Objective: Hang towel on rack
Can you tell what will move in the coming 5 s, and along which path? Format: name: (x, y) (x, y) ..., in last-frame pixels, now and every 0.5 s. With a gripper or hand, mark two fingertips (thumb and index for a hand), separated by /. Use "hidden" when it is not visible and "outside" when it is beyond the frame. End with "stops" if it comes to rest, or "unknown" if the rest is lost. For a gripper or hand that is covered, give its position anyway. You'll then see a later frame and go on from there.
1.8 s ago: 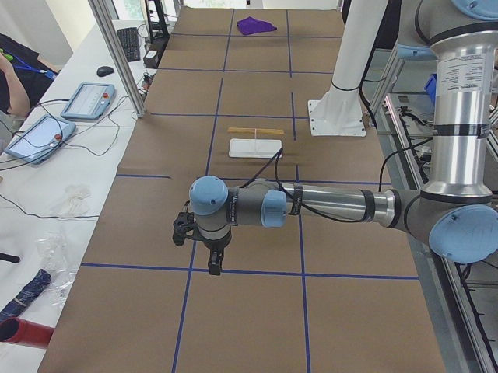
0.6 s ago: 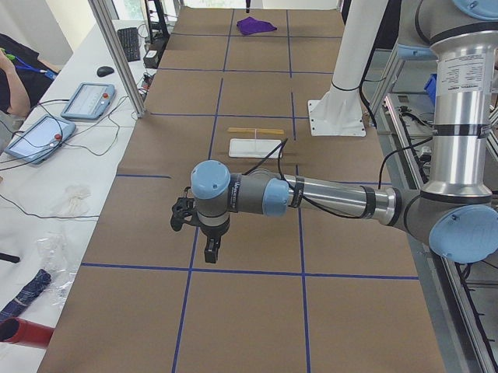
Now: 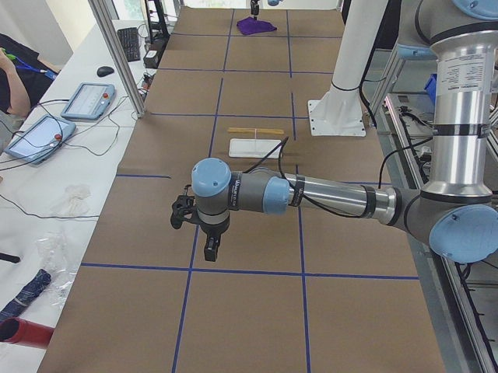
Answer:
purple towel: (254, 26) (254, 26) (254, 26) (253, 26) (250, 25) (236, 20) (221, 16) (209, 32) (212, 51) (225, 71) (231, 79)
robot's left gripper: (213, 257)/(220, 229) (214, 257)/(220, 230) (213, 256)/(219, 229) (212, 256)/(218, 229) (211, 256)/(217, 229) (209, 255)/(216, 227) (191, 239)/(201, 213) (178, 193)/(186, 169) (185, 143)/(189, 121) (202, 109)/(201, 87) (213, 85)/(207, 64)
robot's right gripper: (258, 23)/(255, 18) (260, 27)/(257, 21) (260, 29)/(257, 23) (259, 29)/(257, 25) (256, 27)/(255, 27) (244, 18)/(244, 17) (225, 11)/(225, 11) (208, 26)/(208, 25) (210, 45)/(210, 45) (226, 65)/(225, 65) (233, 70)/(233, 70)

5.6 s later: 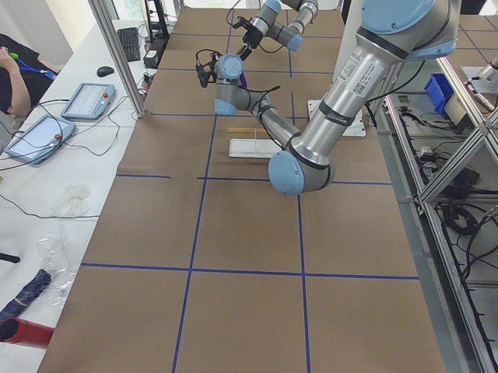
purple towel: (233, 81) (233, 81) (232, 82) (230, 84) (226, 87) (222, 90) (218, 91) (221, 93) (237, 98) (248, 107) (253, 120)
robot's left gripper: (219, 83)/(214, 63) (223, 83)/(218, 63) (223, 81)/(219, 65) (222, 72)/(221, 71) (222, 68)/(222, 68) (223, 66)/(223, 65) (220, 64)/(220, 63) (213, 68)/(213, 67) (230, 79)/(229, 78) (248, 87)/(247, 87) (253, 108)/(253, 108)
robot's right gripper: (234, 69)/(233, 69) (234, 69)/(233, 69) (234, 69)/(234, 69) (234, 69)/(234, 69) (236, 69)/(235, 69) (246, 67)/(241, 68) (256, 58)/(251, 57) (246, 49)/(244, 44) (245, 33)/(243, 27) (250, 23)/(248, 17) (250, 23)/(248, 17)

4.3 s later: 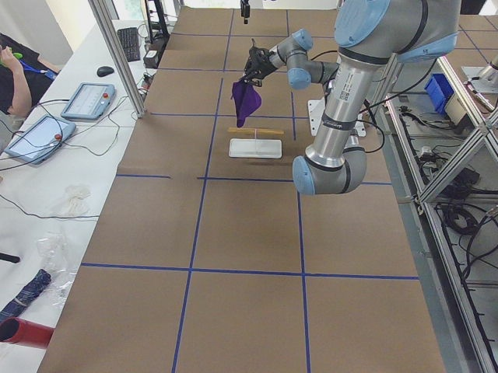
purple towel: (246, 101) (251, 114) (255, 127) (255, 130) stops
person's hand: (11, 51)/(8, 47) (12, 51)/(9, 47) (13, 51)/(9, 47) (13, 52)/(10, 48) (14, 52)/(11, 48) (13, 52)/(10, 49) (11, 53)/(8, 49) (8, 56)/(5, 52) (6, 62)/(4, 59) (4, 69)/(2, 65) (6, 69)/(3, 65)
robot's left gripper: (240, 82)/(240, 82) (253, 95)/(253, 95) (251, 122)/(251, 122) (250, 134)/(249, 134) (250, 138)/(248, 135) (248, 134)/(243, 122) (236, 128)/(236, 117) (212, 138)/(217, 126) (186, 167)/(196, 151) (184, 240)/(192, 215) (204, 271)/(208, 243)
robot's right gripper: (248, 26)/(245, 20) (251, 23)/(248, 17) (250, 23)/(248, 17) (249, 23)/(247, 16) (249, 22)/(247, 16) (249, 22)/(247, 16) (248, 20)/(247, 13) (247, 14)/(245, 7) (249, 10)/(247, 4) stops

